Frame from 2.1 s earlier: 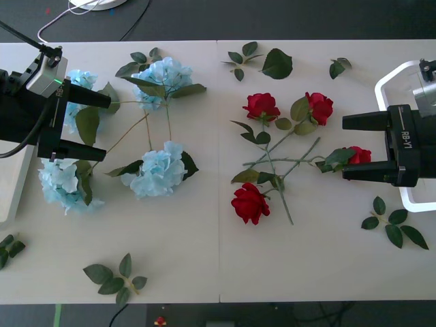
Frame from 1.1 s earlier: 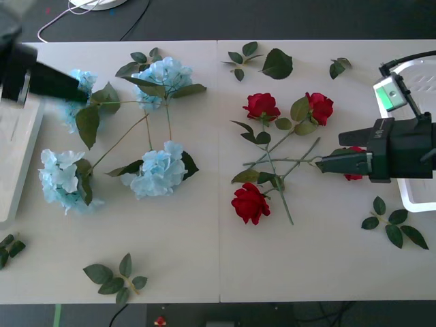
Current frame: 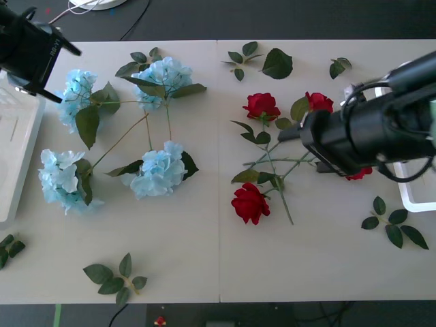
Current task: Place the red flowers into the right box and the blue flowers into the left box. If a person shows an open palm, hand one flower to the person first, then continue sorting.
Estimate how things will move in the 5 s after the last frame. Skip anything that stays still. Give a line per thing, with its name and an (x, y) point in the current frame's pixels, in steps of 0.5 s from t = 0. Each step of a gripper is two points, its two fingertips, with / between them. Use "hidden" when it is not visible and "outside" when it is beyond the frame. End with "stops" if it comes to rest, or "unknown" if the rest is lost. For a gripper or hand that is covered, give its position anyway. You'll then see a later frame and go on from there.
red rose: (327, 162) (327, 162) (327, 162) (327, 162) (327, 162) (327, 166) (327, 173) (333, 161) (376, 141) hidden hidden
red rose: (262, 136) (262, 136) (262, 136) (262, 136) (262, 136) (261, 138) (255, 144) (250, 146) (252, 145) stops
red rose: (263, 189) (263, 189) (263, 189) (263, 189) (263, 189) (261, 192) (259, 196) stops
blue hydrangea: (92, 106) (92, 106) (92, 106) (92, 106) (90, 106) (91, 108) (90, 105) (54, 65) hidden hidden hidden
robot's left gripper: (76, 56)/(59, 97) (84, 66)/(81, 104) (124, 83)/(119, 117) (139, 99)/(134, 131) (126, 101)/(120, 133) (123, 109)/(121, 120) (128, 112)/(128, 112) (84, 84)/(84, 84) outside outside outside
robot's right gripper: (282, 138)/(316, 165) (326, 130)/(336, 171) (335, 150)/(335, 186) (315, 134)/(310, 167) (311, 144)/(309, 177) (307, 156)/(307, 173) (307, 164)/(306, 164) (314, 157)/(314, 158) (344, 134)/(345, 135) (432, 115)/(433, 115) outside

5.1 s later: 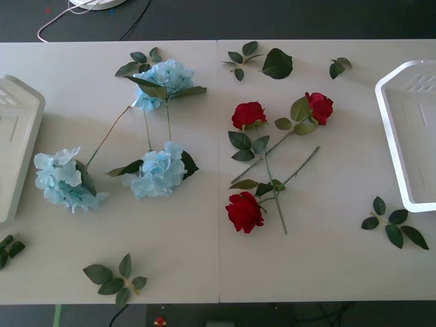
robot's left gripper: outside outside outside outside outside outside (67, 27)/(54, 69) (53, 83)/(63, 122) (39, 119)/(66, 147) (56, 99)/(88, 121) (97, 103)/(125, 120)
robot's right gripper: outside outside outside outside outside (389, 127)/(431, 144) (330, 119)/(361, 141) (302, 111)/(330, 134) (285, 116)/(311, 138) (287, 120)/(309, 139) (298, 129)/(298, 129)

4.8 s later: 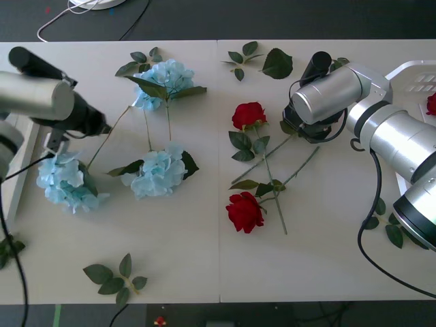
red rose: (300, 126) (301, 127) (323, 106) hidden hidden hidden hidden hidden hidden hidden hidden
red rose: (260, 198) (260, 198) (264, 202) (267, 205) stops
blue hydrangea: (74, 172) (74, 172) (70, 175) (59, 177) (45, 177) (22, 118) (17, 61) hidden hidden hidden hidden
robot's left gripper: (80, 110)/(109, 128) (105, 107)/(132, 124) (104, 124)/(130, 141) (107, 134)/(121, 144) (99, 141)/(100, 141) (69, 115)/(69, 115) (25, 68)/(25, 69) outside outside outside outside
robot's right gripper: (294, 125)/(303, 133) (298, 129)/(298, 129) (309, 120)/(310, 120) (382, 82)/(383, 82) outside outside outside outside (412, 102)/outside (355, 122)/(396, 114) (276, 137)/(312, 131)

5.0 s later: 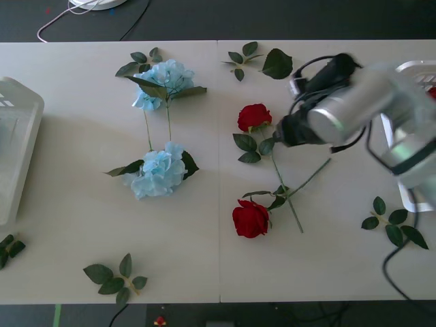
red rose: (260, 146) (260, 146) (260, 146) (263, 144) (274, 131) (337, 102) (407, 82) hidden hidden hidden hidden
robot's left gripper: outside outside outside outside outside (2, 54)/outside (70, 58)/(53, 101) (76, 61)/(99, 101) (60, 82)/(96, 109) (72, 104)/(111, 119) (96, 112)/(129, 116)
robot's right gripper: (276, 137)/(312, 131) (261, 142)/(294, 136) (252, 143)/(283, 135) (263, 139)/(268, 138) (269, 135)/(269, 135) (337, 97)/(337, 97) outside outside outside outside outside

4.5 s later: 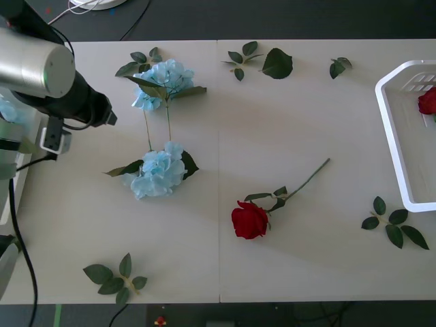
red rose: (266, 207) (266, 207) (266, 207) (266, 207) (266, 207) (266, 207) (266, 207) (266, 207) (267, 203) (267, 196) (305, 152)
blue hydrangea: (155, 163) (155, 163) (155, 163) (155, 163) (151, 164) (131, 167) (100, 177) (68, 187) (68, 191) (87, 191) (99, 191)
robot's left gripper: (72, 104)/(111, 119) (96, 112)/(129, 116) (134, 120)/(163, 124) (134, 136)/(162, 140) (146, 133)/(149, 134) (145, 133)/(145, 133) (105, 156)/(105, 156) (71, 180)/(71, 180) (67, 157)/(67, 158) (62, 159)/(62, 159) (99, 164)/(99, 164)
robot's right gripper: outside outside outside (416, 130)/outside (353, 175)/(334, 139) (330, 201)/(303, 171) (302, 200)/(276, 173) (302, 208)/(276, 183) (297, 192)/(292, 187) (294, 189)/(294, 189) (327, 140)/(326, 139)

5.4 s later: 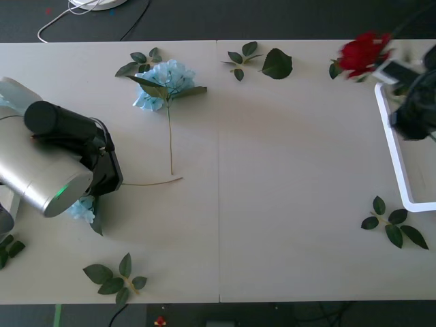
red rose: (378, 74) hidden hidden (413, 114) stops
blue hydrangea: (99, 191) (99, 191) (99, 191) (99, 191) (100, 215) (81, 190) (47, 133) (27, 99) hidden hidden hidden
robot's left gripper: (109, 153)/(115, 170) (117, 160)/(126, 190) (128, 175)/(137, 203) (132, 184)/(140, 211) (138, 196)/(140, 206) (137, 203)/(137, 204) (104, 161)/(104, 161) outside outside outside outside
robot's right gripper: (411, 116)/(411, 116) outside outside outside outside (416, 106)/outside (376, 133)/(386, 90) (362, 164)/(361, 111) (359, 166)/(358, 113) stops

